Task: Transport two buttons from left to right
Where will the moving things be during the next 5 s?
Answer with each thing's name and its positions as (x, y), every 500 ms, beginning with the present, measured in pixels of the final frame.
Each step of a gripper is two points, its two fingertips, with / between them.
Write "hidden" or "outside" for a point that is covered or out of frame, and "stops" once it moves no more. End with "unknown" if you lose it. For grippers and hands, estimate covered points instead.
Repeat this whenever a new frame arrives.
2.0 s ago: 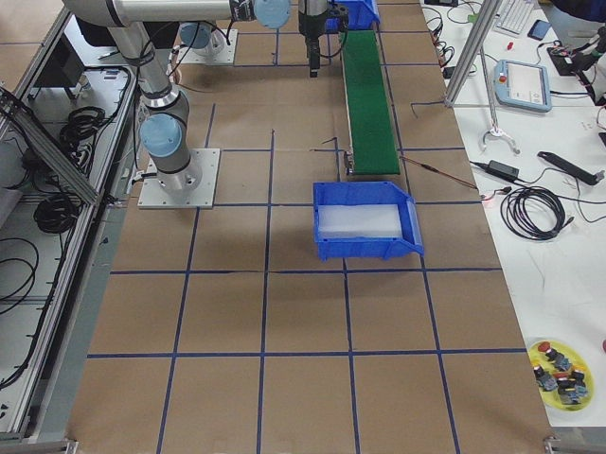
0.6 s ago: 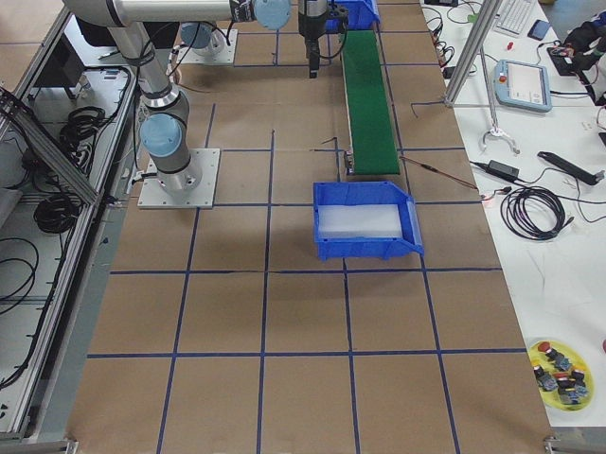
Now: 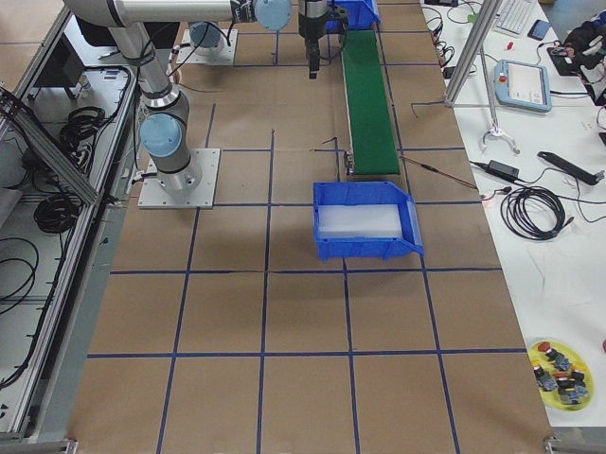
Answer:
robot's left gripper: outside outside outside outside outside outside/(331, 4) outside/(331, 7) (330, 2)/(330, 12) (328, 9)/(328, 18) stops

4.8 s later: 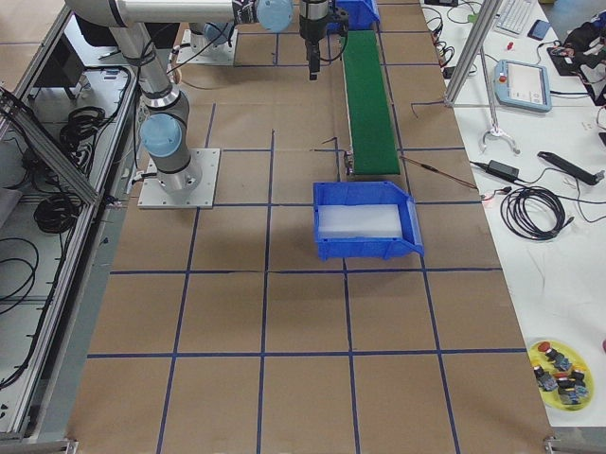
robot's left gripper: (329, 9)/(329, 17) (329, 11)/(329, 15) (328, 2)/(329, 6) outside outside outside (360, 2)/(360, 6) (363, 29)/(363, 34) (361, 38)/(361, 43) (361, 40)/(361, 45) (364, 30)/(364, 40)

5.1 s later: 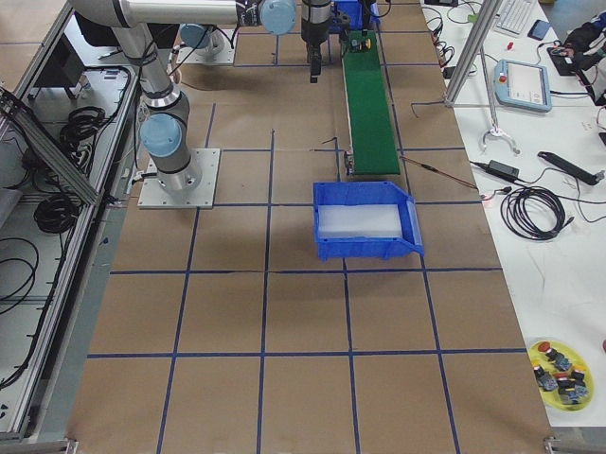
yellow-capped push button: (360, 44) (360, 48) (361, 51) (362, 55) (362, 59) (363, 62) (364, 65) (364, 69) (364, 72) (365, 76) (365, 80)
robot's left gripper: (364, 24)/(364, 35) outside/(359, 1) outside outside outside outside outside/(351, 7) (348, 4)/(349, 13) (349, 6)/(349, 15) (349, 10)/(350, 14) (351, 3)/(351, 7)

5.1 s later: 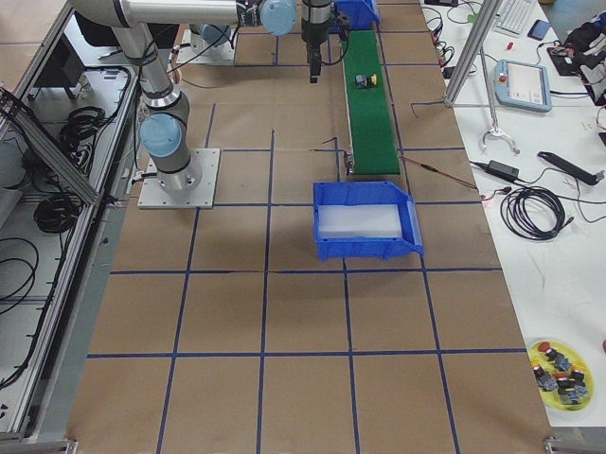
yellow-capped push button: (365, 81) (366, 86) (367, 90) (368, 93) (369, 97) (369, 103) (370, 107) (371, 112) (371, 116) (372, 120) (373, 125)
red-capped push button: hidden hidden hidden hidden (359, 16) (361, 33) hidden hidden hidden hidden hidden
robot's left gripper: outside/(351, 4) outside outside outside (356, 22)/(357, 27) (359, 33)/(360, 38) (360, 35)/(362, 41) (360, 17)/(364, 28) outside outside outside
robot's right gripper: (311, 65)/(313, 83) (311, 64)/(314, 83) (311, 65)/(314, 83) (311, 65)/(314, 83) (311, 65)/(314, 83) (311, 65)/(314, 83) (314, 66)/(317, 84) (347, 77)/(351, 95) (362, 96)/(365, 115) (371, 104)/(374, 124) (368, 114)/(370, 133)

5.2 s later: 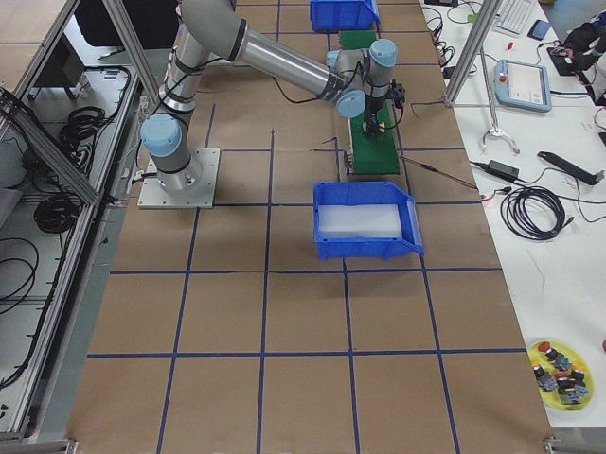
yellow-capped push button: (374, 128) (377, 130) (383, 136) (391, 145) (378, 174) (362, 207) (354, 215) (346, 220) (343, 223) stops
red-capped push button: hidden hidden hidden hidden hidden (367, 74) (368, 76) (368, 79) (370, 85) (371, 88) (371, 93)
robot's right gripper: (367, 118)/(369, 135) (367, 127)/(368, 135) (376, 126)/(377, 135) (383, 132)/(385, 142) (367, 179)/(370, 191) (354, 204)/(357, 215) (342, 217)/(345, 228) (336, 219)/(339, 230) (336, 212)/(341, 233) (353, 198)/(360, 223) (376, 163)/(381, 188)

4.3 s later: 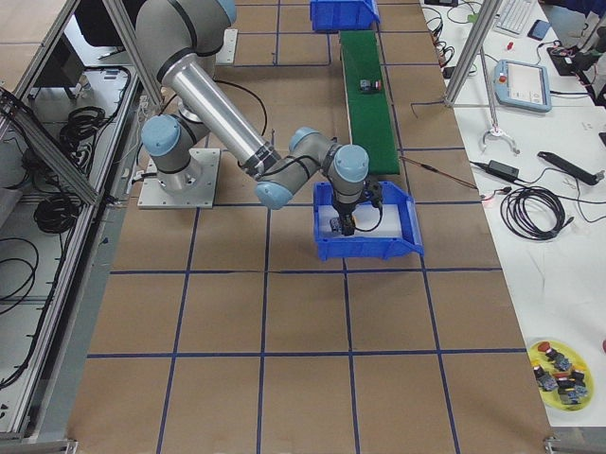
red-capped push button: (370, 86) (371, 91) (372, 95) (372, 99) (373, 103) (373, 108) (374, 113) (375, 117) (376, 122) (377, 126) (377, 131)
robot's right gripper: (342, 207)/(348, 232) (364, 183)/(371, 209) (382, 139)/(386, 164) (381, 107)/(384, 129) (375, 89)/(378, 109) (378, 94)/(382, 114) (374, 104)/(378, 124) (373, 109)/(377, 128) (377, 112)/(379, 131) (377, 115)/(379, 134) (376, 121)/(377, 140)

